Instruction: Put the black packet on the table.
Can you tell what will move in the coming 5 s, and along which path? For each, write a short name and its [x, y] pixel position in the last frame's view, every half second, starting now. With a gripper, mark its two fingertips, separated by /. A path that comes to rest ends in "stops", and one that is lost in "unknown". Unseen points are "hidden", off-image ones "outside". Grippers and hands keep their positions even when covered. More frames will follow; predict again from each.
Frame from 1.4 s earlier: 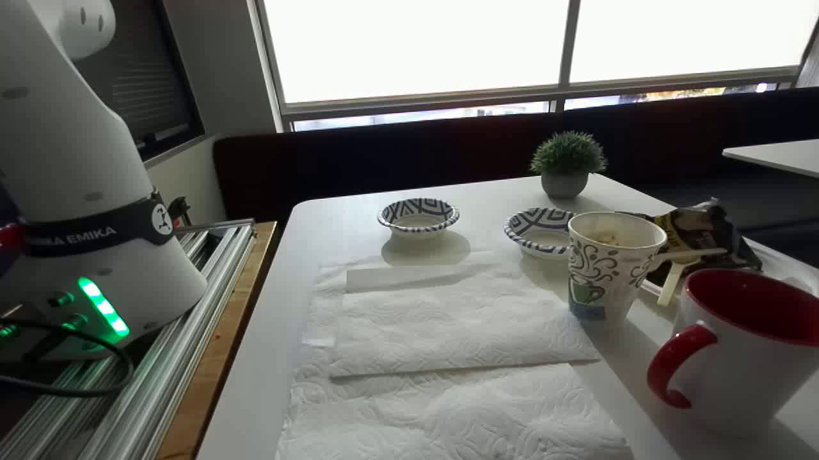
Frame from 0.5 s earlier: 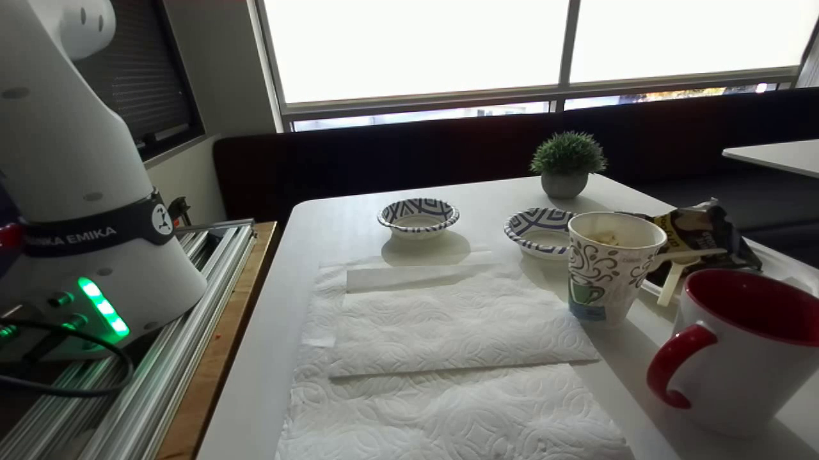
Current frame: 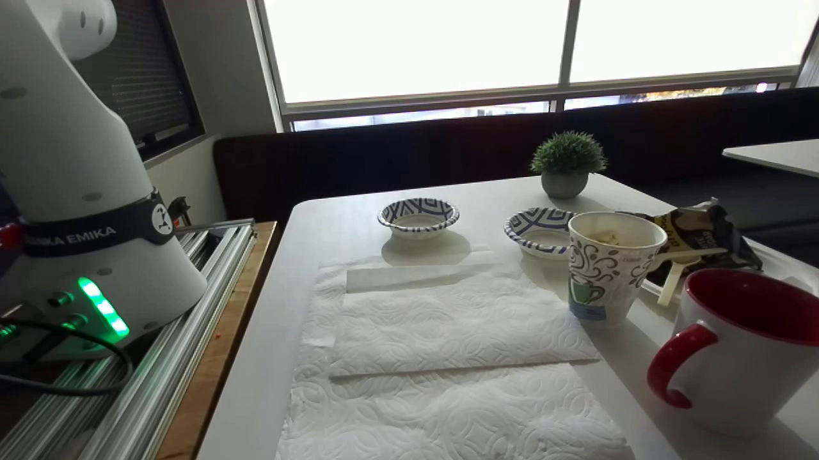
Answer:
black snack packet: [688, 243] [688, 243] [688, 243] [688, 243] [688, 243] [688, 243] [688, 243] [688, 243] [686, 239] [679, 228] [673, 206]
cream plastic utensil: [673, 279] [673, 279] [673, 279] [673, 279] [673, 279] [673, 279] [673, 279] [673, 279] [671, 275] [666, 265] [673, 252]
cream plastic utensil: [681, 256] [681, 256] [681, 256] [681, 256] [681, 256] [681, 256] [681, 256] [681, 256] [679, 251] [675, 240] [673, 225]
gripper: outside [553, 18]/[510, 22] [663, 87]/[603, 79] [697, 160]/[639, 136] [672, 211]/[624, 182] [672, 216]/[624, 186] [668, 213]/[625, 184] [670, 228]/[646, 207] [664, 226]/[657, 219] [656, 209]/[656, 209] [657, 185]/[656, 185]

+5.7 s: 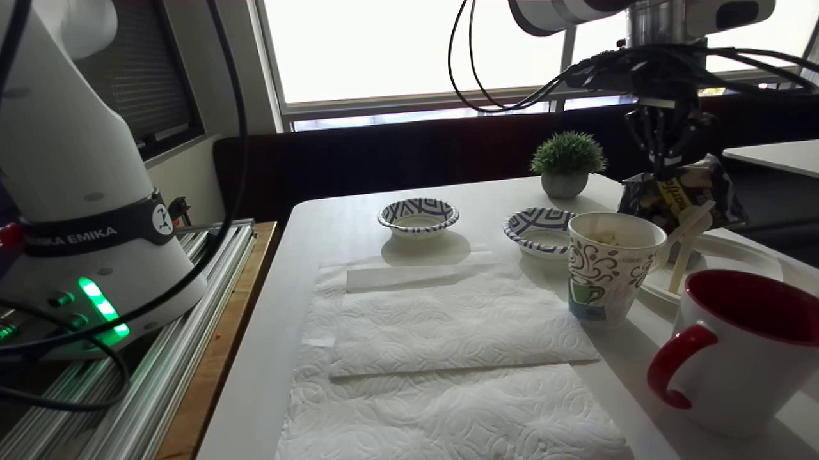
black snack packet: [680, 197] [674, 191] [630, 176] [592, 176] [570, 174] [529, 170] [488, 165] [495, 172] [506, 181] [512, 191] [513, 193]
cream plastic utensil: [686, 250] [690, 272] stops
cream plastic utensil: [678, 231] [688, 266] stops
gripper: [665, 178]/[665, 178] [661, 172]/[660, 171] [620, 155]/[619, 155] [574, 156]/[574, 156] [562, 153]/[562, 153] [512, 149]/[511, 148] [481, 148]/[481, 148] [482, 159]/[482, 159] [498, 166]/[497, 167] [505, 172]/[497, 172] [499, 122]/[470, 124]

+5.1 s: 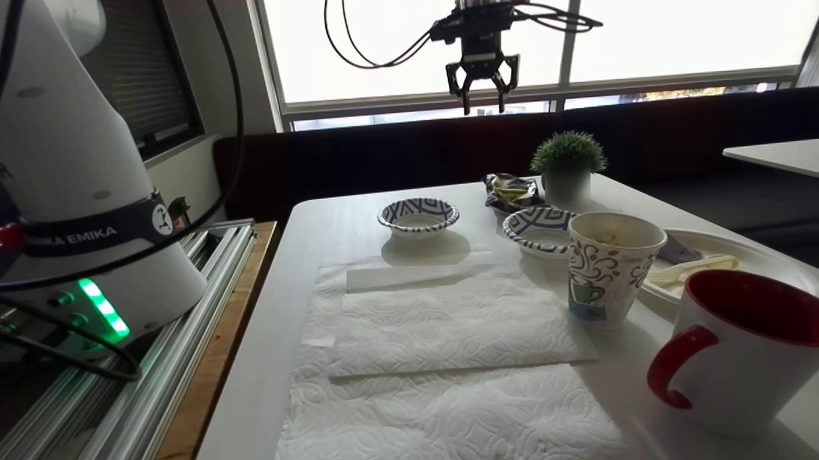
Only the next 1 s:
gripper: [502, 109]/[470, 112] outside/[513, 14] outside/[529, 6]

